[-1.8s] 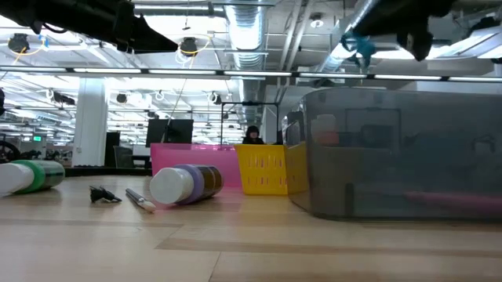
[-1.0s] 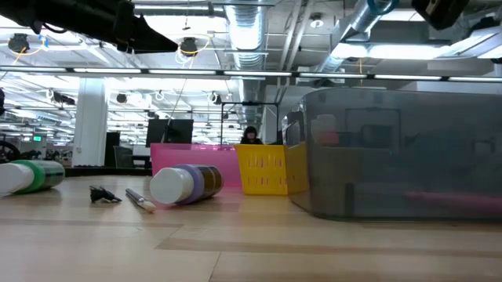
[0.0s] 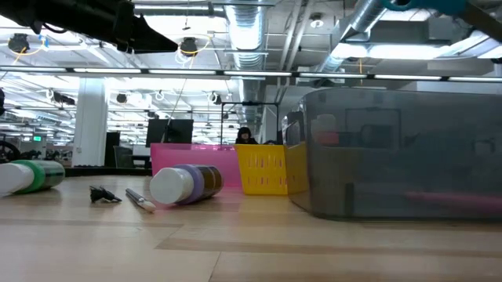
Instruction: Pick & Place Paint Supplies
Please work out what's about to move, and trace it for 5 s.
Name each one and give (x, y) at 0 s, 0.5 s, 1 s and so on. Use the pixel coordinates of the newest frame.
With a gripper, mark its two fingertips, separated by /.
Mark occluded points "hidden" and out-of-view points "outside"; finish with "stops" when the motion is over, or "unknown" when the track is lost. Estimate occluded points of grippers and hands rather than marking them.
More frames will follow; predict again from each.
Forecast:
blue-handled scissors: (449, 4) (421, 61) (419, 135) (424, 150) (424, 169) (421, 195) (420, 200) stops
robot's right gripper: outside (423, 36)/(423, 36) (412, 113)/(412, 113) (428, 127)/(428, 127) (421, 135)/(421, 135) (421, 135)/(421, 135) (383, 107)/(383, 107) (350, 42)/(350, 42) (354, 53)/(354, 53) (362, 63)/(362, 63) (360, 63)/(363, 65)

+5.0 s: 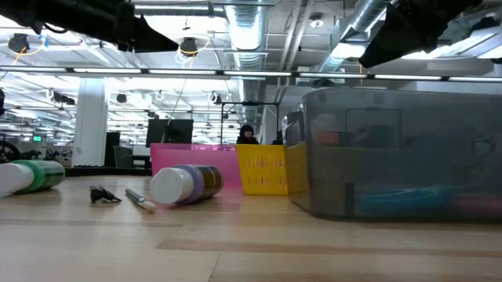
green paint bottle: (30, 176) (30, 176) (30, 176) (30, 176) (30, 176) (30, 176) (30, 176) (59, 142) (107, 86) (141, 66) (151, 99)
robot's left gripper: (177, 47)/(178, 47) (178, 16)/(176, 11) (182, 42)/(173, 38) (113, 76)/(64, 65) (35, 140)/outside (44, 160)/outside (52, 170)/outside (44, 176)/(6, 183) (88, 123)/(60, 127) (153, 46)/(144, 36) (155, 106)/(151, 98)
robot's right gripper: (360, 63)/(363, 65) (368, 56)/(371, 60) (380, 39)/(381, 43) (380, 35)/(381, 40) (374, 11)/(374, 17) (376, 5)/(376, 12) (377, 4)/(377, 11) outside/(381, 4) stops

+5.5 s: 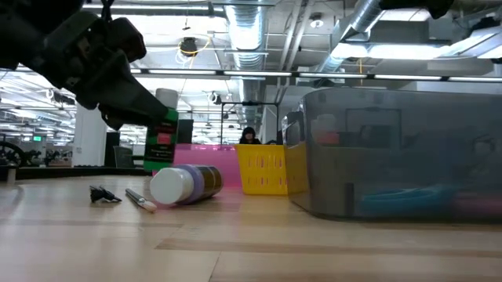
green paint bottle: (162, 132) (170, 147) (167, 151) (166, 151) (166, 151) (166, 151) (167, 151) (181, 138) (227, 100) (251, 124) (269, 144)
robot's left gripper: (168, 122)/(166, 113) (175, 139)/(172, 132) (169, 150)/(166, 141) (161, 135)/(150, 126) (155, 112)/(144, 101) (178, 123)/(165, 118) (180, 124)/(172, 121) (190, 111)/(187, 108) (242, 67)/(241, 63) (269, 92)/(268, 89) (275, 120)/(275, 119)

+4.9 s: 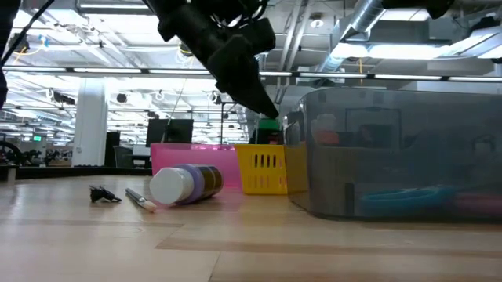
green paint bottle: (269, 143) (269, 151) (265, 154) stops
purple paint bottle: (187, 184) (187, 184) (187, 184) (187, 184) (187, 184) (187, 184) (187, 184) (187, 184) (187, 184) (175, 183) (179, 169)
robot's left gripper: (275, 117)/(275, 115) (276, 124)/(276, 123) (272, 131)/(272, 129) (277, 116)/(277, 112) (246, 71)/(240, 62) (182, 99)/(162, 90) (202, 113)/(170, 134) (202, 143)/(164, 166) (213, 150)/(177, 170) (200, 177)/(165, 192) (198, 182)/(171, 193)
robot's right gripper: outside/(384, 5) outside/(384, 5) outside/(384, 5) outside/(384, 6) (387, 0)/(385, 8) (388, 1)/(385, 9) outside/(386, 6) outside stops

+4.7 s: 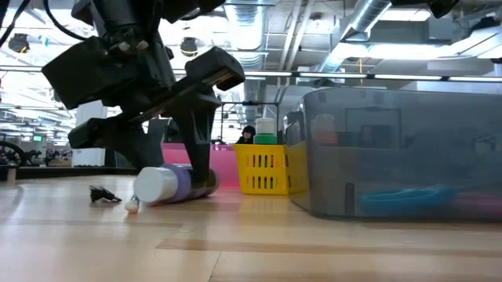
purple paint bottle: (177, 183) (181, 160) (183, 63) (184, 83) (201, 118) (204, 140) (195, 146) stops
robot's left gripper: (201, 180)/(166, 194) (203, 166)/(178, 177) (196, 74)/(164, 69) (200, 75)/(174, 70) (216, 124)/(194, 123) (220, 149)/(196, 148) (214, 165)/(178, 166) (201, 101)/(167, 90) (218, 82)/(185, 68) (221, 105)/(190, 92) (220, 110)/(187, 96)

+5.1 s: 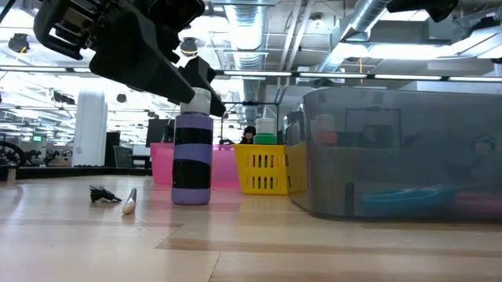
purple paint bottle: (193, 146) (192, 146) (200, 140) (234, 114) (258, 101) (270, 91) (279, 89) (277, 123) (272, 138) (271, 149) (269, 152)
robot's left gripper: (220, 109)/(189, 96) (213, 107)/(199, 101) (222, 94)/(210, 87) (257, 63)/(255, 56) (269, 79)/(268, 73) (281, 62)/(280, 56) (290, 82)/(290, 76) (290, 103)/(291, 98) (284, 113)/(285, 109) (283, 122)/(284, 119) (283, 122)/(281, 117)
robot's right gripper: outside/(389, 9) outside/(389, 8) outside/(389, 9) (394, 2)/(390, 11) (394, 3)/(391, 12) (394, 4)/(391, 12) (396, 4)/(392, 13) (397, 7)/(393, 15) stops

